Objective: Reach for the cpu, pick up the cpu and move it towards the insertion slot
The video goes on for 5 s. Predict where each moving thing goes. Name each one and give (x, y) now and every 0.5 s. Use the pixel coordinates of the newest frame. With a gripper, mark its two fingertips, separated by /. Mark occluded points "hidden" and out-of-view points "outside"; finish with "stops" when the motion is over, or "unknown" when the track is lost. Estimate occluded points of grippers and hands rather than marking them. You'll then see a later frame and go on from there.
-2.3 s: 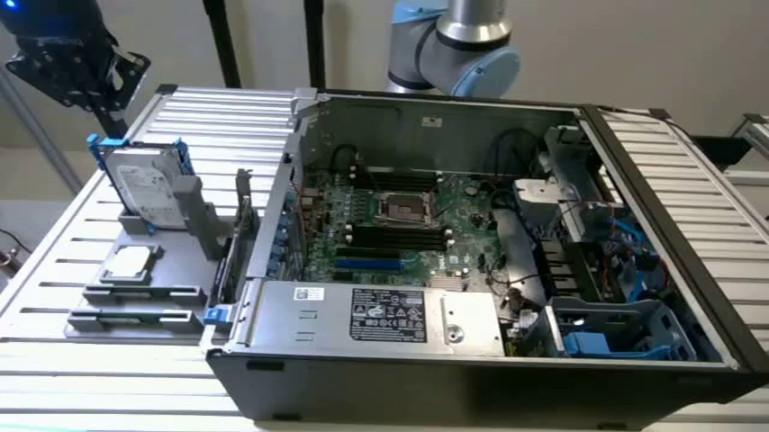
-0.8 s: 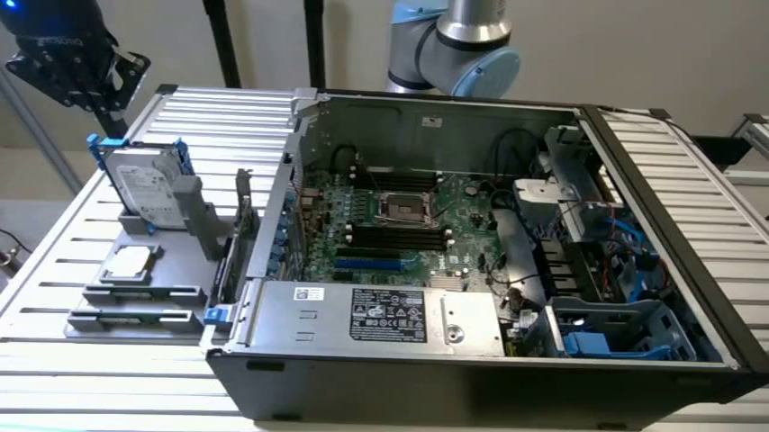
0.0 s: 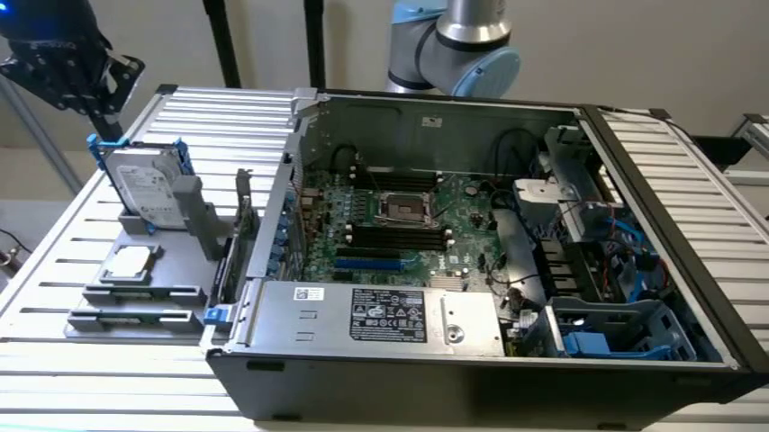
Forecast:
black two-finger gripper: (108, 139)/(117, 138) (100, 146)/(109, 145) (93, 153)/(101, 151) (85, 159)/(94, 158) (80, 165)/(88, 164) (78, 169)/(87, 168) (78, 173)/(87, 172) (72, 175)/(92, 175) (67, 178)/(98, 179) (64, 181)/(106, 182) (62, 185)/(114, 186)

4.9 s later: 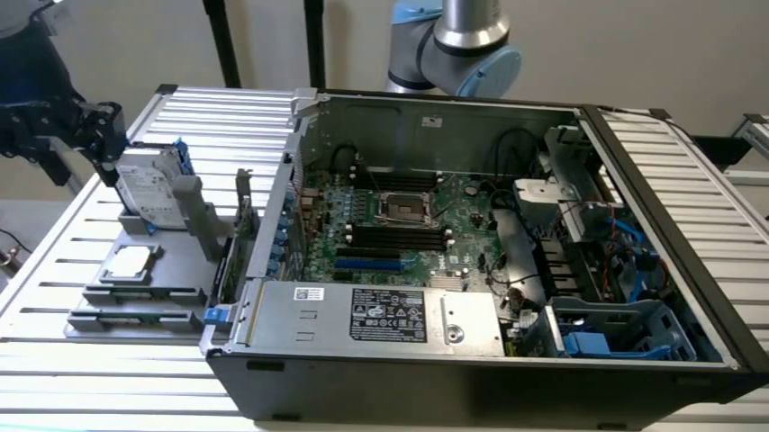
black two-finger gripper: (61, 184)/(113, 185) (66, 190)/(116, 191) (70, 196)/(120, 197) (74, 202)/(123, 203) (78, 208)/(126, 209) (80, 213)/(129, 214) (81, 217)/(133, 219) (83, 223)/(135, 224) (86, 229)/(138, 230) (89, 235)/(139, 236) (92, 240)/(141, 241)

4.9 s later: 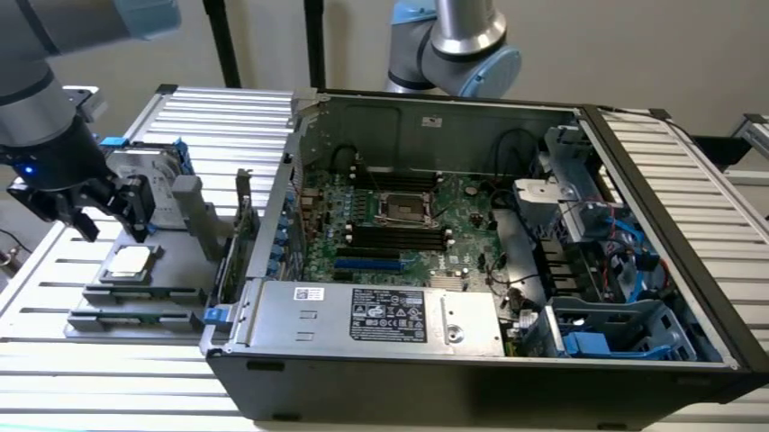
black two-finger gripper: (91, 239)/(141, 240) (93, 244)/(142, 245) (95, 248)/(144, 250) (96, 253)/(146, 254) (98, 256)/(148, 258) (100, 258)/(149, 259) stops

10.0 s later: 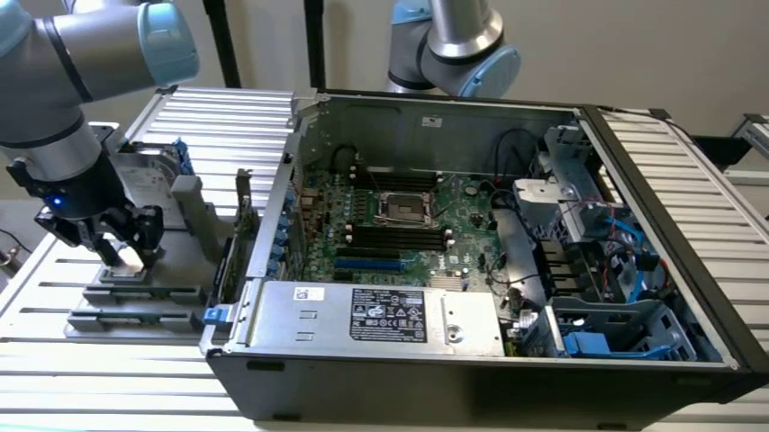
silver square CPU: (130, 262) (127, 256) (122, 248) (115, 236) (108, 224) (106, 212) (108, 200) (117, 188) (129, 178) (145, 170) (162, 165)
black two-finger gripper: (113, 264)/(149, 265) (110, 259)/(147, 261) (105, 252)/(143, 253) (97, 240)/(136, 241) (89, 228)/(130, 229) (87, 216)/(128, 217) (89, 203)/(131, 205) (96, 191)/(141, 193) (106, 179)/(154, 182) (122, 171)/(171, 174) (140, 165)/(190, 168)

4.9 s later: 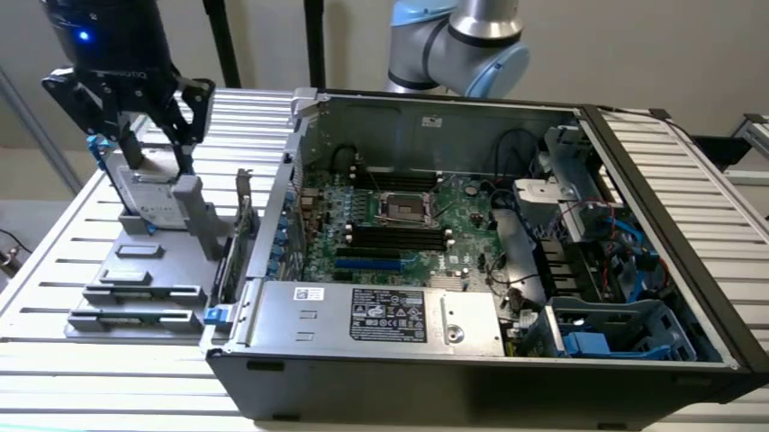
silver square CPU: (159, 166) (178, 160) (198, 155) (218, 151) (240, 147) (262, 147) (285, 146) (307, 147) (330, 147) (352, 148) (370, 148)
black two-finger gripper: (136, 166)/(186, 169) (155, 160)/(205, 164) (174, 155)/(224, 159) (194, 151)/(244, 155) (215, 148)/(266, 152) (237, 148)/(289, 152) (260, 148)/(311, 152) (282, 149)/(334, 153) (305, 150)/(356, 153) (328, 150)/(377, 154) (346, 150)/(394, 154)

